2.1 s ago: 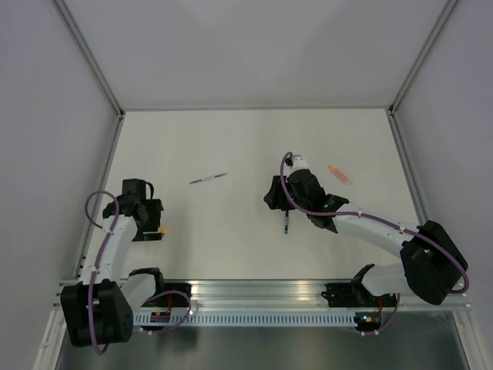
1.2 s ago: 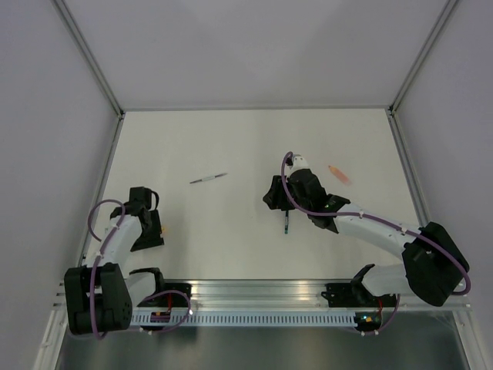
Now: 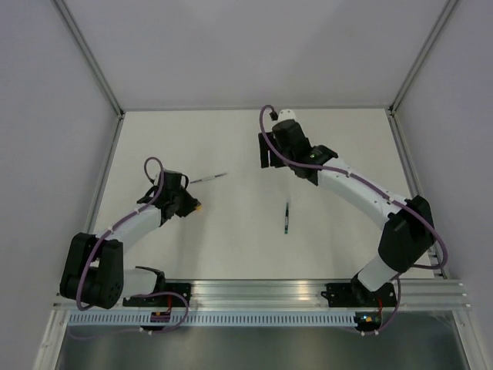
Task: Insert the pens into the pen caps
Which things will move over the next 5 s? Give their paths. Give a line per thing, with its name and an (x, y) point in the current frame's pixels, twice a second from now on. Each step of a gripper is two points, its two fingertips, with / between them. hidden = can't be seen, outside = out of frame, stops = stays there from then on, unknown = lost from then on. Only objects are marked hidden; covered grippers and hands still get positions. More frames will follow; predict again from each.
orange pen cap: (198, 206) (216, 206) (221, 206) (222, 205) (223, 205) (223, 205) (225, 204) (226, 204) (227, 185) (227, 165) (231, 170)
orange highlighter pen: hidden (340, 175) (340, 175) (340, 175) (339, 176) (326, 181) (316, 183) (308, 185) (283, 195) (257, 204) (248, 210)
robot's left gripper: (196, 206)/(198, 204) (218, 205)/(220, 204) (222, 204)/(224, 203) (223, 203)/(225, 202) (223, 204)/(225, 202) (223, 203)/(225, 202) (224, 204)/(225, 203) (227, 203)/(228, 202) (226, 188)/(227, 188) (229, 163)/(230, 163) (234, 171)/(235, 171)
robot's right gripper: (263, 157)/(283, 154) (324, 172)/(347, 170) (330, 180)/(350, 179) (327, 176)/(347, 173) (327, 181)/(347, 178) (319, 187)/(330, 185) (321, 188)/(324, 188) (308, 194)/(313, 194) (294, 195)/(299, 195) (258, 218)/(262, 215) (249, 226)/(253, 223)

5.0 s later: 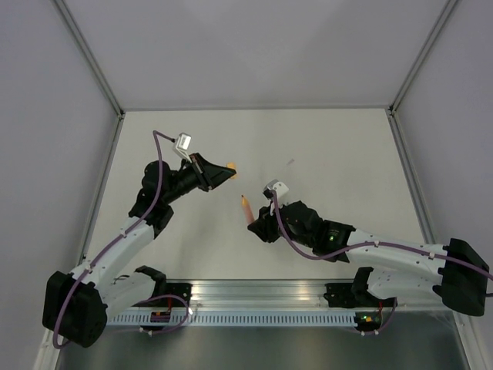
orange pen cap: (231, 170) (237, 175) (241, 178) (246, 180) (252, 182) (257, 180) (260, 173) (258, 171) (254, 171) (253, 172) (247, 177)
orange highlighter pen: (248, 210) (250, 207) (251, 204) (253, 203) (256, 200) (260, 194) (263, 187) (260, 186) (256, 187) (255, 187) (250, 191)
robot's left gripper: (233, 171)/(235, 171) (238, 175)/(240, 176) (242, 178)/(244, 178) (247, 181)/(248, 182) (252, 184)/(254, 184) (258, 184)/(259, 184) (257, 184)/(263, 187) (258, 186)/(263, 189) (259, 187)/(262, 189) (260, 188)/(261, 189) (254, 192)/(255, 193)
robot's right gripper: (249, 226)/(253, 223) (250, 220)/(254, 218) (251, 218)/(256, 216) (252, 217)/(257, 215) (256, 215)/(260, 212) (260, 212)/(265, 210) (261, 202)/(266, 200) (257, 201)/(262, 198) (254, 201)/(259, 199) (251, 205)/(262, 198) (275, 217)/(289, 205)

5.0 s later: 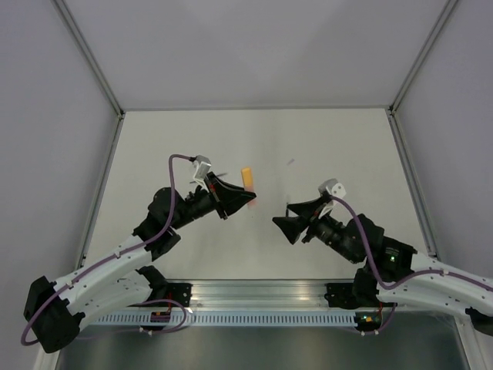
orange pen cap: (246, 176) (255, 190) (253, 197) (250, 200) (249, 202) (251, 201) (254, 202) (254, 201) (256, 202) (257, 201) hidden
orange highlighter pen: (250, 190) (254, 204) (253, 210) (250, 213) (249, 214) (252, 213) (253, 213) stops
robot's left gripper: (254, 192)/(255, 193) (259, 207)/(259, 208) (258, 211)/(258, 213) (254, 213)/(255, 214) (252, 213)/(253, 214) (254, 212)/(255, 214) (256, 212)/(257, 213) (256, 210)/(257, 211) stops
robot's right gripper: (273, 218)/(286, 206) (267, 180)/(284, 172) (246, 185)/(261, 178) (243, 186)/(249, 183) (242, 189)/(247, 186) (245, 190)/(250, 188) (249, 190)/(254, 189) (249, 190)/(253, 188) (252, 194)/(257, 193) stops

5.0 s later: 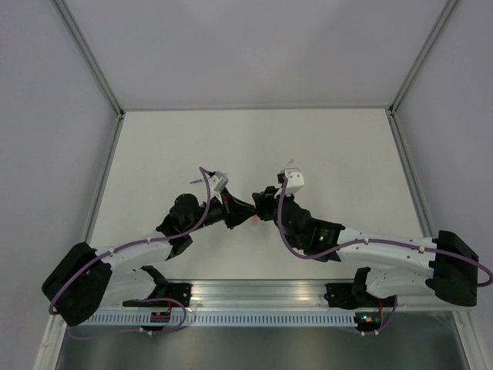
orange pen cap: hidden hidden hidden hidden (297, 192) (297, 193) (298, 193) (299, 193) (295, 195) (287, 196) (287, 191)
orange highlighter pen: (257, 213) (255, 210) (261, 231) (253, 220) (252, 221) (252, 221) (252, 221) (253, 220) (252, 226) (265, 222) (262, 224)
robot's left gripper: (256, 206)/(257, 207) (254, 202)/(255, 203) (252, 196)/(259, 204) (250, 199)/(260, 206) (244, 210)/(256, 218) (245, 216)/(256, 224) (250, 218)/(256, 222) (251, 216)/(255, 219) (258, 221)/(262, 224) (267, 219)/(270, 223) (263, 219)/(264, 223)
robot's right gripper: (254, 194)/(259, 193) (252, 188)/(258, 188) (254, 188)/(259, 187) (275, 183)/(280, 183) (294, 182)/(299, 182) (295, 183)/(300, 183) (296, 183)/(301, 183) (297, 183)/(302, 182) (296, 183)/(300, 181) (281, 186)/(284, 183) (282, 183)/(283, 178)

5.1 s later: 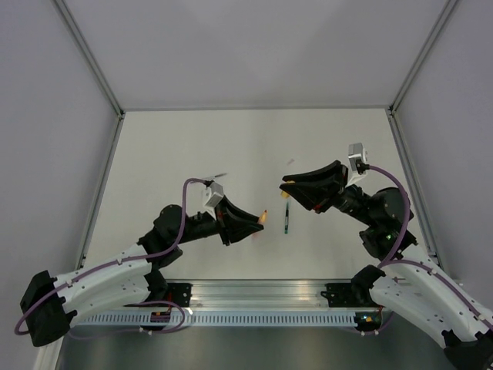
orange pen cap: (287, 190) (277, 195) (268, 203) (263, 209) (261, 212) (258, 216) (256, 219) (251, 222) stops
orange highlighter pen: (260, 224) (260, 229) (260, 229) (259, 228) (258, 229) (256, 230) (254, 232) (250, 234) stops
robot's left gripper: (262, 220)/(263, 225) (262, 224)/(262, 230) (262, 225)/(262, 230) (261, 226)/(261, 231) (260, 226)/(260, 232) (259, 227)/(259, 233) (257, 228)/(257, 233) (251, 229)/(250, 235) stops
robot's right gripper: (282, 182)/(283, 177) (272, 189)/(272, 184) (263, 198)/(262, 193) (257, 205)/(256, 200) (256, 210)/(255, 204) (253, 216)/(252, 209) (252, 226)/(250, 206) (263, 232)/(262, 201) (250, 248)/(246, 221) (243, 250)/(238, 228) (241, 243)/(240, 236)

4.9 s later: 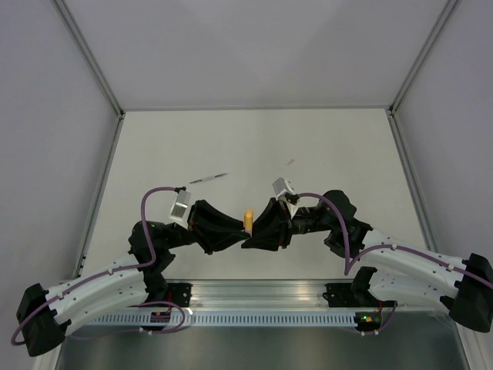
orange pen cap: (248, 220) (247, 215) (246, 204) (245, 199) (244, 198) hidden hidden (291, 241) (306, 251) stops
orange highlighter pen: (248, 233) (247, 228) (246, 217) (245, 212) (245, 210) (246, 210) (244, 219) (245, 225) (253, 216) (313, 170) (348, 170)
robot's left gripper: (251, 226)/(250, 232) (250, 223)/(250, 230) (249, 211)/(251, 220) (244, 203)/(248, 209) (249, 201)/(252, 206) (250, 204)/(252, 206) (249, 215)/(249, 218) (250, 219)/(250, 222) (250, 209)/(252, 226) (255, 201)/(268, 215) (272, 236)/(288, 243)
robot's right gripper: (241, 243)/(240, 236) (240, 240)/(239, 233) (238, 226)/(239, 220) (238, 220)/(240, 215) (238, 219)/(240, 214) (237, 220)/(239, 215) (237, 233)/(238, 225) (237, 235)/(237, 229) (237, 231)/(237, 228) (302, 173)/(305, 173) (343, 174)/(346, 174)

